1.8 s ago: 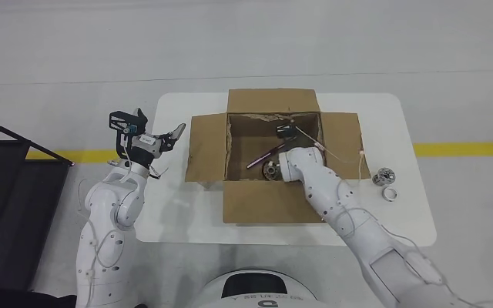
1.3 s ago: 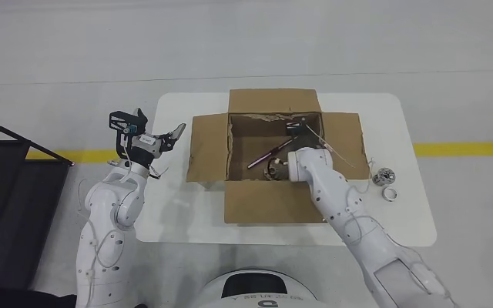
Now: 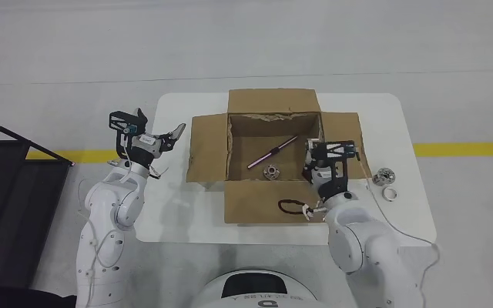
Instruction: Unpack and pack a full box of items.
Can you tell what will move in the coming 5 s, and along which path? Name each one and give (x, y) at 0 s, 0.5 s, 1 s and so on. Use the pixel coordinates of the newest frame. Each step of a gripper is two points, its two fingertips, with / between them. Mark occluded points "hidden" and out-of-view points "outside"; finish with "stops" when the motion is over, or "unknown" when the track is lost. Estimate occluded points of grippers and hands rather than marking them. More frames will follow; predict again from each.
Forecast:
small metal fitting: (312, 147) (334, 162) (357, 178) (374, 191) (374, 196) (375, 197) hidden hidden hidden hidden hidden
robot's right gripper: (307, 150)/(308, 150) (321, 155)/(322, 155) (391, 193)/(392, 193) (371, 192)/(372, 192) (373, 196)/(377, 197) (368, 189)/(402, 197) (367, 195)/(396, 199) (318, 197)/(342, 176) (304, 189)/(325, 172) (249, 167)/(287, 146) (248, 161)/(289, 150)

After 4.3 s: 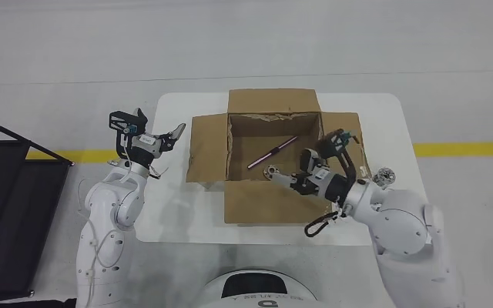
round metal flange: (271, 172) (271, 172) (271, 172) (271, 172) (271, 172) (270, 169) (275, 154) (343, 146) (362, 186) (371, 209) (369, 207)
robot's right gripper: (270, 179)/(301, 155) (247, 153)/(288, 141) (255, 165)/(285, 156) (260, 169)/(283, 164) (265, 171)/(281, 167) (267, 166)/(275, 164) (273, 152)/(277, 151) (345, 143)/(349, 143) (392, 188)/(395, 189) (367, 207)/(370, 208) (369, 202)/(372, 204)

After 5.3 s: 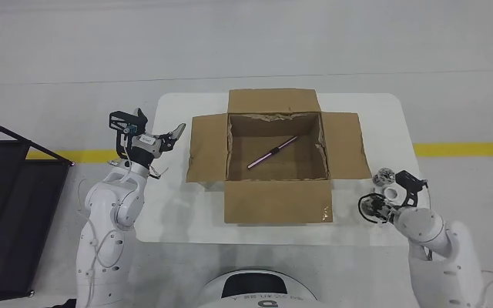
robot's right gripper: (367, 199)/(380, 207) (374, 184)/(387, 188) (319, 187)/(356, 171) (301, 176)/(343, 161) (257, 144)/(299, 142) (261, 142)/(288, 146) (264, 143)/(282, 146) (268, 145)/(280, 148) (275, 134)/(275, 134) (282, 140)/(283, 140) (271, 138)/(286, 143)

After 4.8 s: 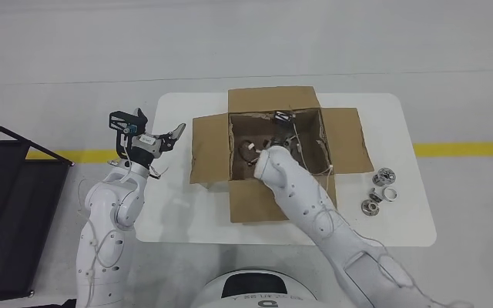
robot's right gripper: (271, 137)/(286, 142) (268, 143)/(287, 149) (273, 142)/(291, 149) (267, 143)/(293, 152) (278, 145)/(294, 151) (278, 145)/(294, 152) (278, 145)/(294, 152) (278, 145)/(294, 152) (278, 145)/(294, 152) (262, 137)/(294, 152) (269, 136)/(295, 152)

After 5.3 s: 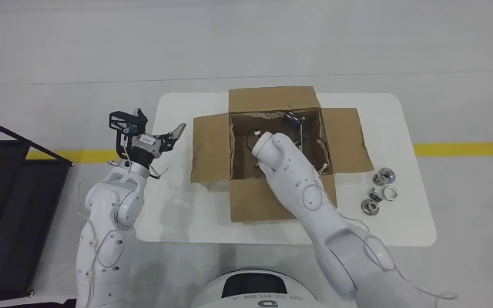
open cardboard box: (280, 153) (281, 157) (283, 161) stops
metal rod with black band: (280, 152) (285, 145) (290, 138) (301, 134) (321, 134) (371, 157) (421, 193) (403, 190) (385, 166) (397, 186) (403, 201)
robot's right gripper: (277, 141)/(292, 151) (283, 142)/(285, 144) (289, 135)/(292, 137) (314, 124)/(316, 126) (328, 127)/(329, 130) (378, 151)/(377, 153) (431, 187)/(429, 190) (407, 185)/(406, 188) (385, 161)/(386, 164) (403, 179)/(403, 182) (411, 203)/(411, 206)

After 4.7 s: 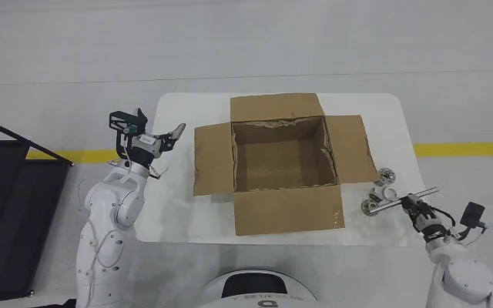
robot's right gripper: (410, 193)/(410, 195) (407, 200)/(407, 203) (403, 199)/(404, 201) (403, 196)/(406, 207) (406, 195)/(409, 210) (415, 191)/(417, 213) (416, 188)/(419, 220) (427, 194)/(440, 222) (400, 197)/(417, 216) (393, 195)/(410, 211) (396, 194)/(411, 209)

